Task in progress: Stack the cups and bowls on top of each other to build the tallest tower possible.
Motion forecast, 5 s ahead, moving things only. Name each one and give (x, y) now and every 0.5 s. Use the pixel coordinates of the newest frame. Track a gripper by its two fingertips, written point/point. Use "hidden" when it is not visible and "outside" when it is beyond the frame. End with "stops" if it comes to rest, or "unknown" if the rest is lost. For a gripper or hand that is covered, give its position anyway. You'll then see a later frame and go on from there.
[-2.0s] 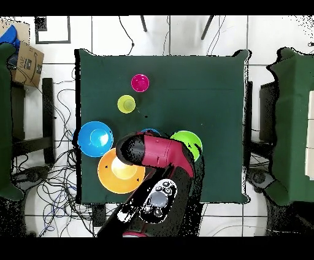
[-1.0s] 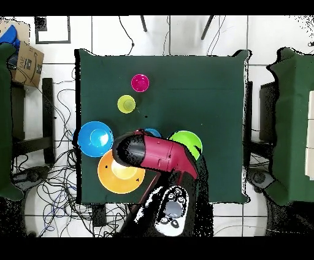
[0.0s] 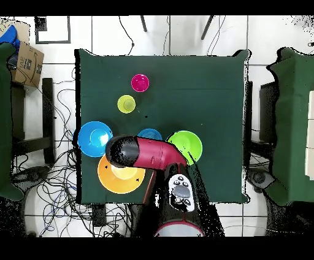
large orange bowl: (121, 170) (121, 170) (121, 170) (121, 170) (121, 170) (121, 170) (121, 171) (118, 172) (117, 174) (116, 178) (115, 179)
gripper: (128, 143)/(137, 148) (124, 144)/(133, 148) (125, 143)/(134, 147) (132, 144)/(141, 148) (139, 144)/(148, 146) (135, 147)/(144, 147) (124, 148)/(133, 148) (114, 148)/(124, 148) (110, 150)/(119, 149) (110, 152)/(119, 151) (112, 153)/(121, 151)

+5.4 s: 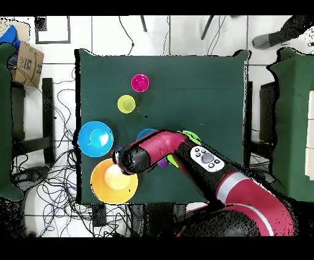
gripper: (119, 154)/(128, 152) (125, 153)/(135, 152) (122, 159)/(131, 156) (124, 166)/(132, 160) (124, 167)/(131, 161) (122, 165)/(129, 158) (124, 163)/(131, 157) (125, 166)/(133, 160) (133, 167)/(136, 164) stops

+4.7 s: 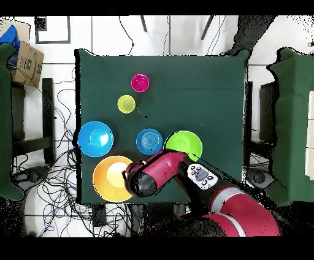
large orange bowl: (116, 179) (117, 177) (117, 176) (116, 176) (114, 177) (112, 180) (114, 184) (121, 184) (126, 185) (130, 188) (139, 191)
gripper: (133, 165)/(134, 165) (134, 165)/(134, 164) (133, 164)/(134, 164) (132, 167)/(132, 167) (131, 167)/(131, 167) (130, 171)/(130, 171) (136, 177)/(136, 177) (146, 178)/(146, 178) (150, 179)/(150, 179) (155, 183)/(155, 183) (163, 187)/(163, 187)

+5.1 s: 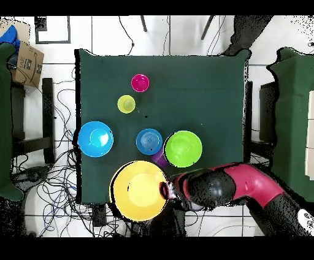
large orange bowl: (140, 191) (152, 188) (156, 184) (160, 180) (164, 176) (172, 173) (178, 170) (180, 169) (181, 167) (182, 164) (183, 157)
gripper: (163, 187)/(163, 187) (177, 185)/(177, 185) (184, 180)/(184, 180) (185, 175)/(185, 175) (187, 170)/(187, 170) (195, 166)/(195, 166) (200, 162)/(200, 162) (202, 159)/(202, 159) (202, 158)/(202, 158) (204, 154)/(204, 154) (205, 149)/(205, 149)

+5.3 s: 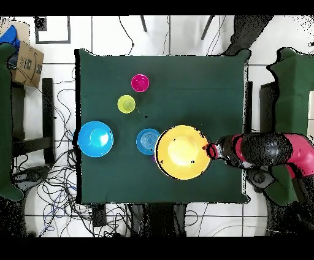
gripper: (206, 147)/(206, 147) (202, 147)/(211, 145) (202, 147)/(211, 145) (202, 147)/(210, 145) (195, 144)/(203, 142) (193, 142)/(202, 139) (199, 141)/(208, 138) (202, 141)/(212, 139) (205, 140)/(215, 139) (199, 135)/(210, 134) (182, 127)/(194, 128)

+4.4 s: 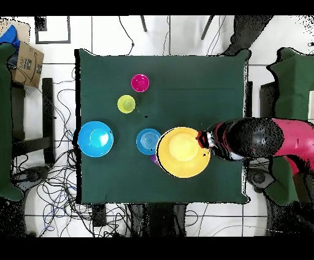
gripper: (201, 137)/(212, 135) (189, 130)/(201, 130) (168, 121)/(180, 124) (165, 116)/(176, 120) (169, 119)/(179, 123) (169, 121)/(178, 125) (165, 122)/(175, 126) (158, 121)/(168, 125) (147, 118)/(157, 122) (147, 114)/(156, 119) (149, 107)/(158, 112)

